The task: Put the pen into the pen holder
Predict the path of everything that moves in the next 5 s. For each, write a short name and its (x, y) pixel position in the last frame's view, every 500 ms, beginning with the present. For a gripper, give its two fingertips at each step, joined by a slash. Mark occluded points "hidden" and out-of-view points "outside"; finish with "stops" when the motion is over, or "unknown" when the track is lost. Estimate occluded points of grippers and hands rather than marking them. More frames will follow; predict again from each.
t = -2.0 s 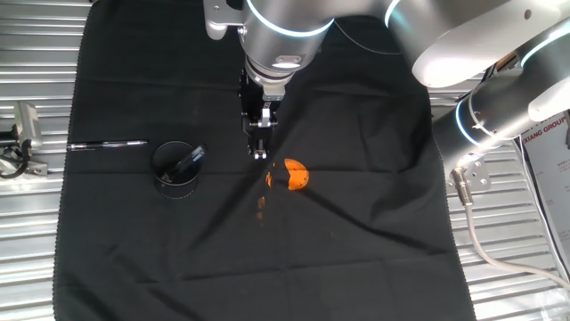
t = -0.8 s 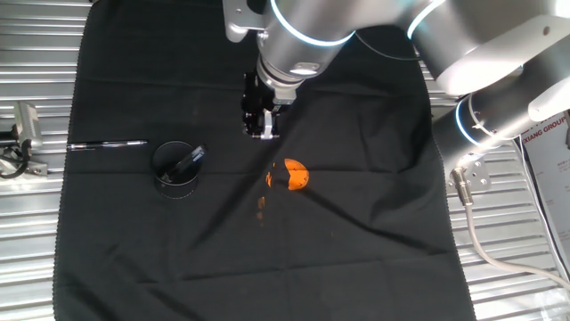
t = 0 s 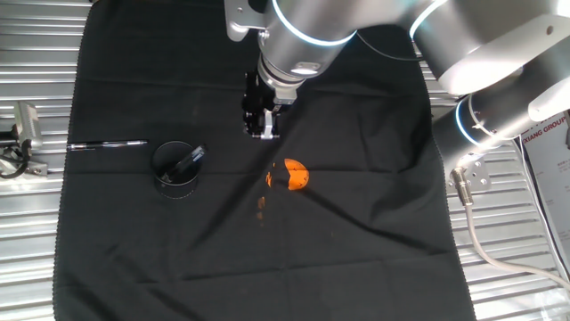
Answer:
gripper: (249, 127)/(249, 127) (250, 125)/(250, 125) (251, 125)/(251, 125) (251, 125)/(251, 125) (252, 125)/(252, 125) (251, 125)/(251, 125) (241, 112)/(241, 112) (211, 102)/(211, 102) (182, 104)/(182, 104) (166, 109)/(166, 109) (155, 110)/(155, 110)

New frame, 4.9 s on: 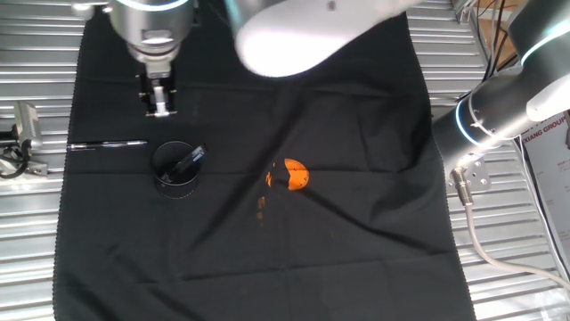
gripper: (158, 109)/(158, 109) (150, 113)/(150, 113) (150, 115)/(150, 115) (151, 115)/(151, 115) (151, 114)/(151, 114) (149, 115)/(149, 115) (151, 115)/(151, 115) (150, 115)/(150, 115) (149, 117)/(149, 117) (135, 123)/(135, 123) (120, 125)/(120, 125)

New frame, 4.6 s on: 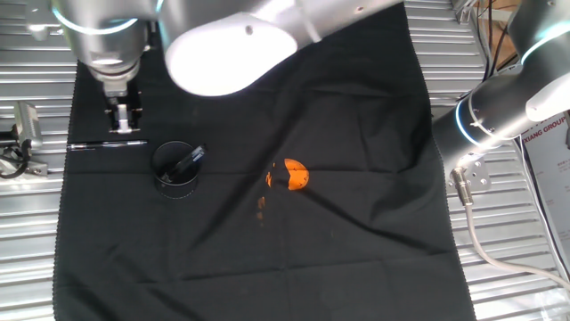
gripper: (132, 125)/(132, 125) (118, 125)/(118, 125) (99, 126)/(99, 126) (97, 130)/(97, 130) (94, 130)/(94, 130) (91, 134)/(91, 134) (92, 134)/(92, 134) (99, 135)/(99, 135) (105, 136)/(105, 136) (110, 140)/(110, 140) (112, 141)/(112, 141)

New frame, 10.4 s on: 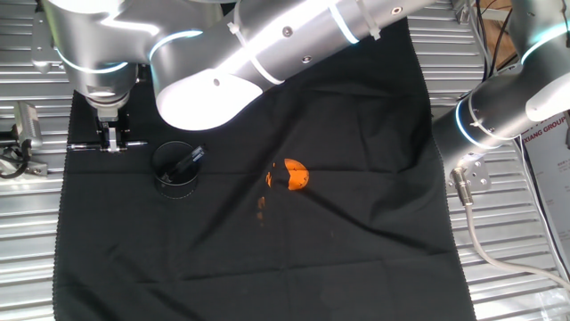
black and silver pen: (108, 145) (106, 145) (104, 146) (101, 143) (102, 138) (106, 134) (111, 136) (123, 133) (133, 130) (142, 124) (146, 121)
gripper: (119, 145)/(119, 142) (118, 145)/(117, 142) (115, 146)/(115, 143) (113, 142)/(113, 139) (114, 137)/(114, 133) (118, 134)/(118, 131) (126, 135)/(126, 132) (135, 132)/(135, 129) (146, 131)/(146, 127) (155, 125)/(155, 121) (159, 120)/(159, 117)

